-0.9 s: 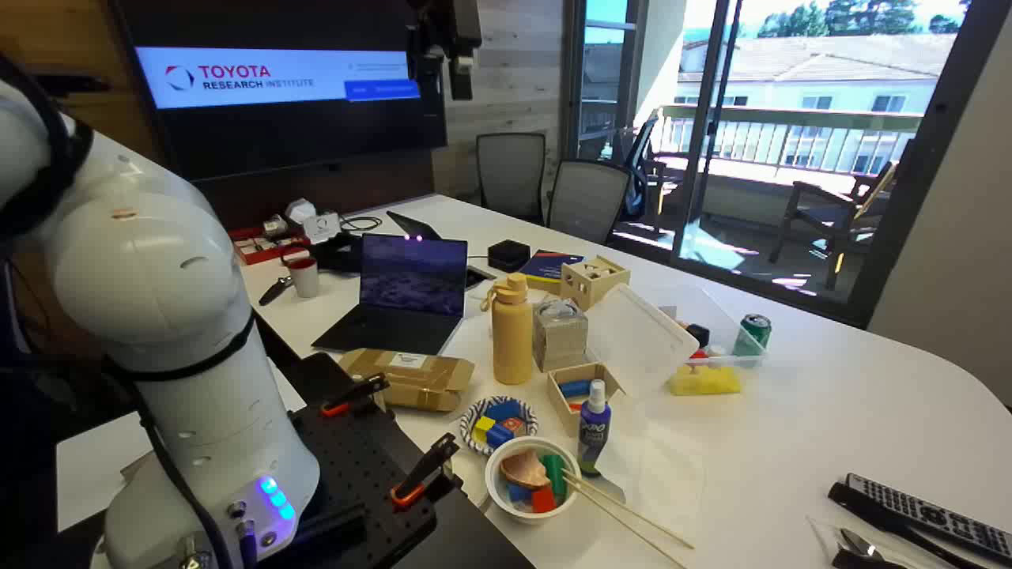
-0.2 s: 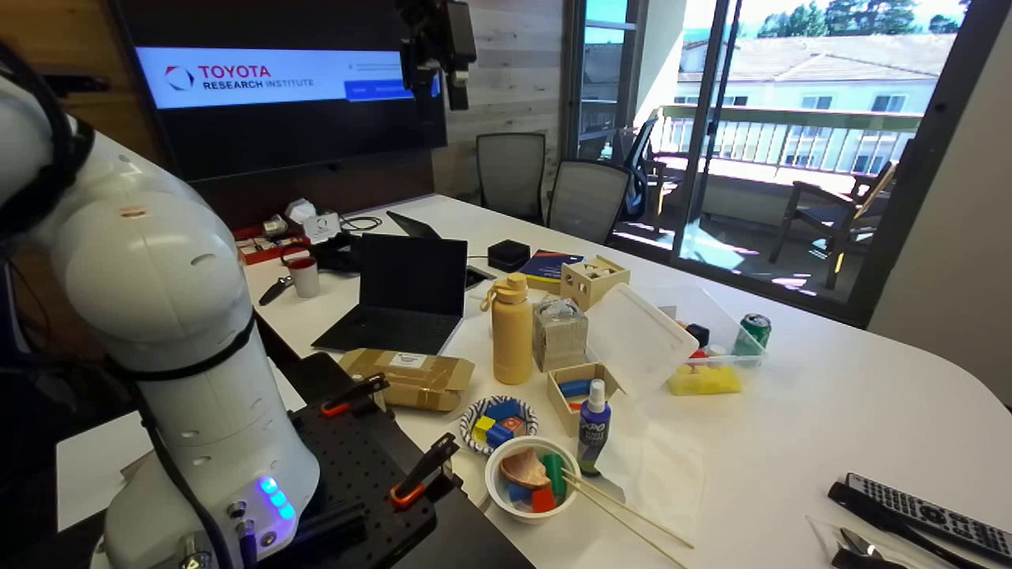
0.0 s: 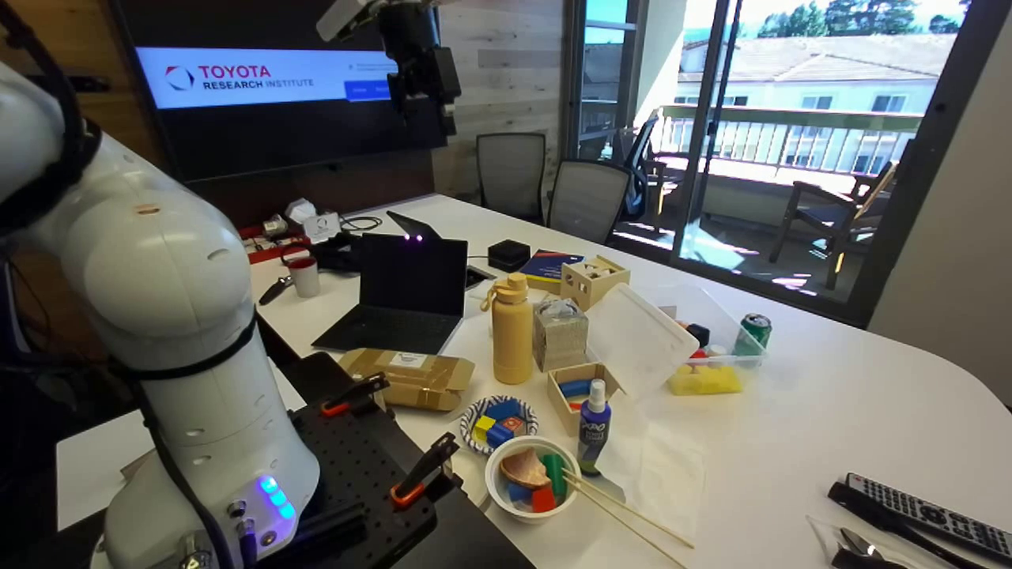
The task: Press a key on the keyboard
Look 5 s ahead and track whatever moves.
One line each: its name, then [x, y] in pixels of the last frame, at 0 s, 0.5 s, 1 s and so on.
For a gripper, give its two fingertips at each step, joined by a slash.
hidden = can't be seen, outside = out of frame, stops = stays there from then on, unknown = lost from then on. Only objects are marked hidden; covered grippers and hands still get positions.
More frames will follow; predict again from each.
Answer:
gripper: [448, 137]/[418, 144] [415, 199]/[387, 198] [374, 255]/[348, 250] [383, 290]/[370, 287] [372, 303]/[371, 302] [382, 314]/[381, 314] [386, 323]/[386, 323] [386, 329]/[386, 329] [386, 328]/[386, 328] [385, 300]/[384, 300] [390, 275]/[374, 272]

